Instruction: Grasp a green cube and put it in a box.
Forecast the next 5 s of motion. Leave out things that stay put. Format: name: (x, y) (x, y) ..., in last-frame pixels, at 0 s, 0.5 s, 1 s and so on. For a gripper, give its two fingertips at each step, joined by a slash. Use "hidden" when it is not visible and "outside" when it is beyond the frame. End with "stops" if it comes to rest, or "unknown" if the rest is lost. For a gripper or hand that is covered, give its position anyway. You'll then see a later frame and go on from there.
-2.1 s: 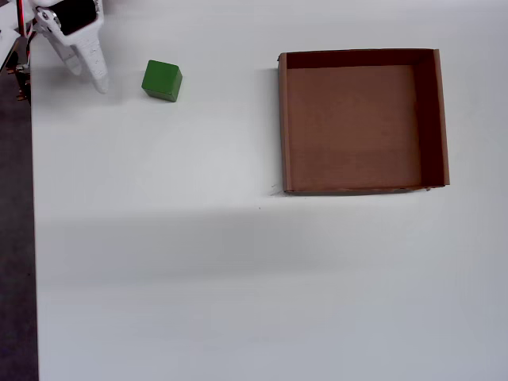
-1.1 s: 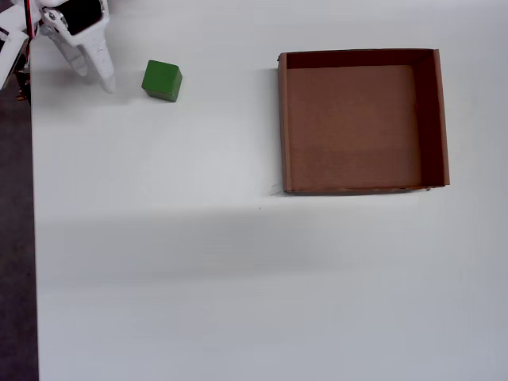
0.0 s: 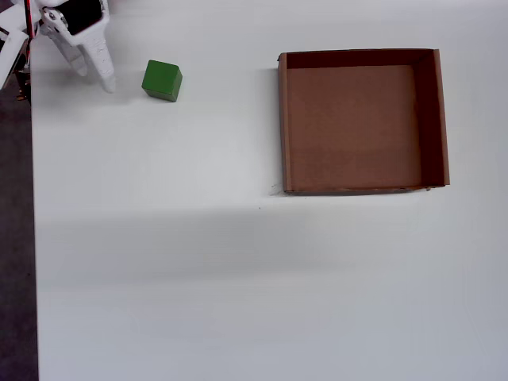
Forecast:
gripper: (83, 59)/(90, 70) (97, 66)/(107, 76) (98, 31)/(111, 41) (113, 45)/(128, 56) (121, 53)/(138, 63) (127, 63)/(146, 75) (132, 62)/(153, 74) (137, 73)/(158, 84) (140, 74)/(160, 85) (140, 75)/(157, 84) (139, 74)/(153, 81)

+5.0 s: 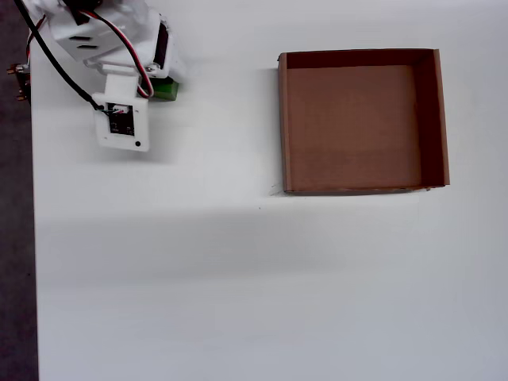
green cube: (161, 81) (160, 82) (163, 78) (191, 63) (236, 47) (284, 47) (318, 58) (327, 79) (322, 94) stops
gripper: (139, 74)/(153, 81) (140, 75)/(151, 81) (141, 76)/(149, 80) (165, 67)/(175, 69) (218, 55)/(229, 55) (268, 53)/(279, 51) (299, 56)/(309, 53) (313, 82)/(323, 80) (313, 100)/(323, 98) (316, 101)/(331, 98) (285, 89)/(302, 86)

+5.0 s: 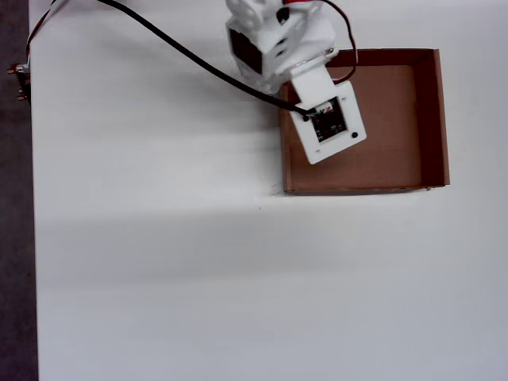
gripper: (285, 89)/(302, 86) (163, 101)/(180, 105) (99, 79)/(112, 87) (86, 64)/(96, 73) (79, 58)/(88, 68) stops

